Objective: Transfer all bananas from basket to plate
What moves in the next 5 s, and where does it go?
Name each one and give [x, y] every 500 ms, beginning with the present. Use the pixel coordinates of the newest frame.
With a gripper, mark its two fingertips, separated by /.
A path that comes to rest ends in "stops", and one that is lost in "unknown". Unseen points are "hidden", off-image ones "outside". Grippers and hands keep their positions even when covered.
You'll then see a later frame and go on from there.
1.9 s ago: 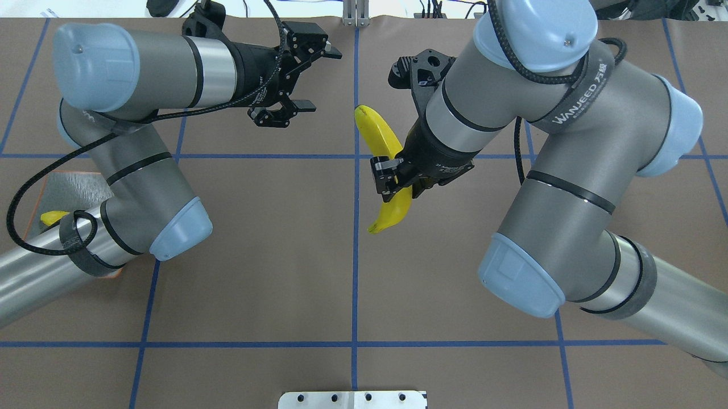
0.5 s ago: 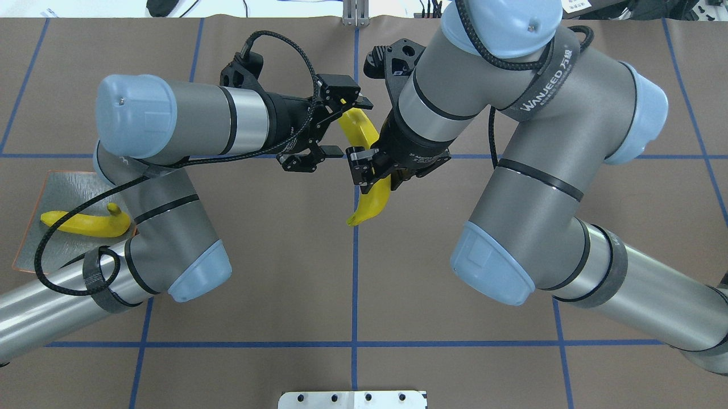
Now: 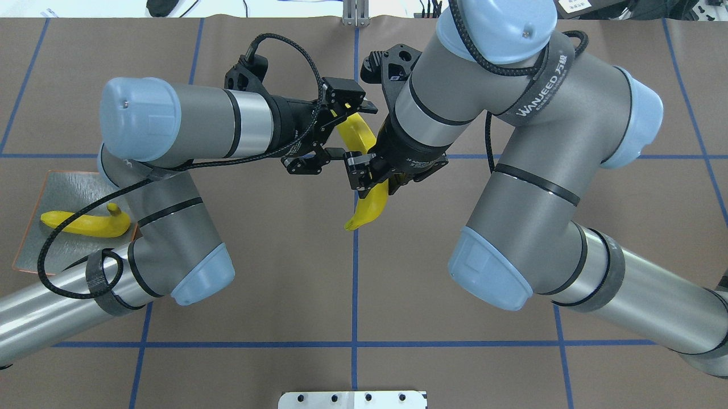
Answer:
yellow banana: [367, 169] [367, 169] [366, 170] [367, 174] [361, 167] [320, 155] [258, 143] [194, 132] [127, 120] [95, 131] [88, 154]
robot's left gripper: [346, 152]/[373, 110] [351, 150]/[373, 116] [358, 143]/[371, 123] [359, 146]/[371, 129] [357, 144]/[368, 128] [330, 112]/[340, 95] [270, 111]/[283, 97] [186, 102]/[205, 95] [134, 86]/[155, 87] [101, 102]/[122, 107] [112, 133]/[130, 139]
robot's right gripper: [362, 194]/[387, 190] [362, 195]/[386, 192] [360, 197]/[385, 194] [342, 199]/[394, 195] [351, 194]/[407, 193] [407, 174]/[461, 178] [468, 139]/[517, 144] [484, 131]/[532, 134] [481, 134]/[529, 137] [476, 139]/[524, 141] [476, 141]/[523, 143]

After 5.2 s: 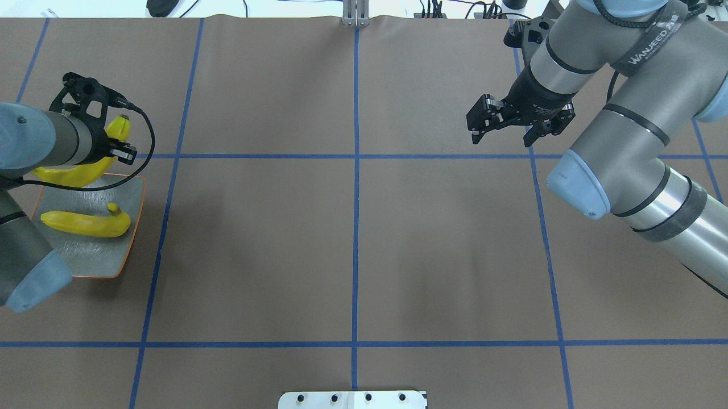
yellow banana: [89, 165] [84, 175] [88, 190] [88, 196] [88, 202] stops
robot's left gripper: [108, 141]/[126, 148] [103, 152]/[120, 160] [107, 166]/[123, 175] [102, 173]/[122, 184] [89, 169]/[129, 192] [108, 170]/[147, 193] [156, 154]/[198, 167] [191, 152]/[233, 157] [196, 154]/[237, 157] [199, 153]/[240, 157] [211, 163]/[251, 166]
robot's right gripper: [475, 141]/[523, 144] [476, 143]/[523, 145] [475, 144]/[522, 146] [475, 144]/[522, 146] [476, 145]/[523, 147] [478, 145]/[525, 146] [524, 128]/[571, 125] [650, 115]/[697, 101] outside outside outside

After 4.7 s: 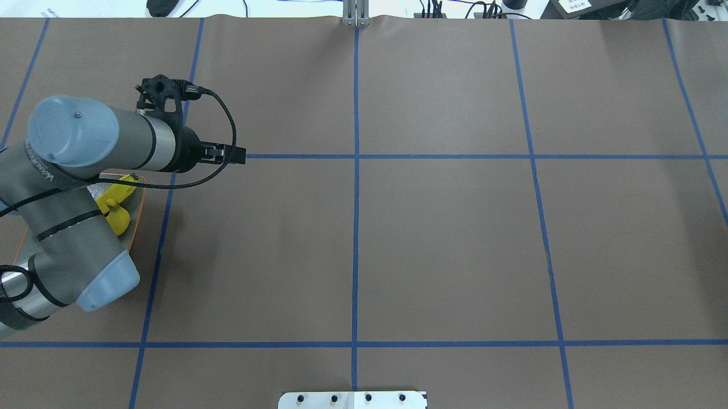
robot's left gripper: [202, 155]/[243, 159] [214, 164]/[254, 167] stops

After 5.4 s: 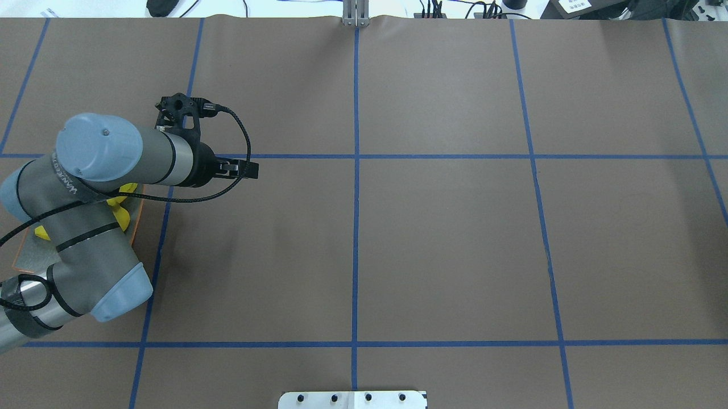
greenish-yellow banana: hidden hidden hidden [645, 73] [549, 74] [484, 89] [454, 89] [440, 82] [418, 96] [406, 107] [404, 106]
robot's left gripper: [214, 170]/[254, 173] [213, 171]/[254, 174] [214, 171]/[255, 174] [242, 163]/[283, 158] [294, 161]/[329, 137] [334, 165]/[367, 135] [344, 172]/[373, 136] [342, 164]/[366, 123] [335, 141]/[352, 95] [328, 129]/[342, 83] [333, 127]/[344, 81]
robot's right gripper: outside outside outside [646, 45]/[663, 43] [557, 49]/[572, 54] [497, 66]/[512, 75] [469, 73]/[484, 83] [464, 60]/[479, 70] [439, 80]/[455, 89] [424, 91]/[442, 99] [419, 93]/[436, 101]

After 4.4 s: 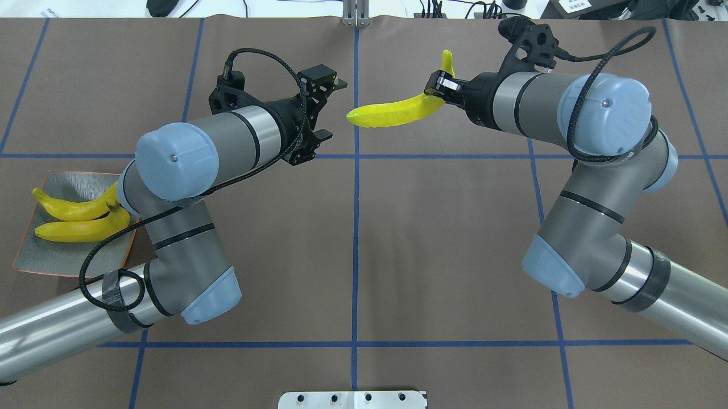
robot's left gripper: [328, 131]/[342, 85] [332, 127]/[344, 81] [331, 129]/[343, 83] [336, 129]/[346, 82] [351, 125]/[359, 77] [355, 124]/[363, 76] [357, 131]/[365, 83] [360, 131]/[368, 87] [363, 125]/[369, 92] [364, 123]/[369, 94] [366, 122]/[370, 100]
robot's right gripper: [427, 89]/[444, 97] [418, 94]/[435, 102] [423, 88]/[441, 96] [427, 83]/[445, 90] [428, 82]/[446, 90] [416, 92]/[434, 100] stops

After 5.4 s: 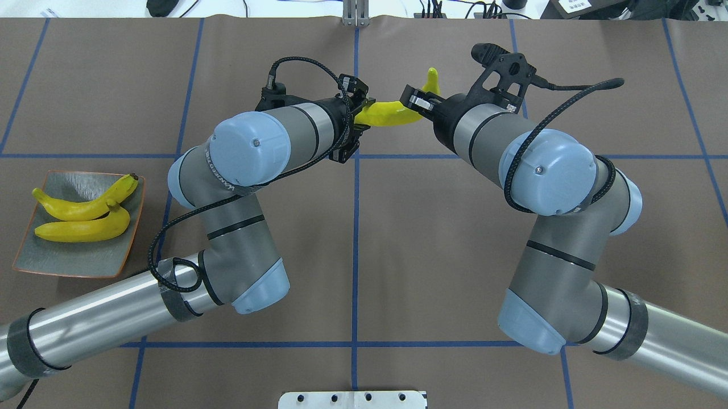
greenish-yellow banana: [396, 110] [394, 110] [386, 100] [361, 77] [290, 86] [204, 109] [99, 157] [45, 194] [51, 212] [56, 230] [62, 239]
robot's left gripper: [365, 124]/[370, 102] [364, 124]/[368, 102] [356, 113]/[360, 92] [330, 92]/[334, 71] [275, 76]/[281, 55] [178, 112]/[187, 92] [49, 156]/[62, 136] [4, 191]/[17, 172] [1, 205]/[15, 187] [23, 227]/[38, 211] [34, 241]/[49, 225]
robot's right gripper: [410, 94]/[433, 105] [401, 91]/[444, 110] [407, 92]/[450, 111] [431, 98]/[474, 118] [493, 70]/[537, 87] [559, 53]/[603, 62] [584, 55]/[627, 62] [587, 59]/[630, 65] stops

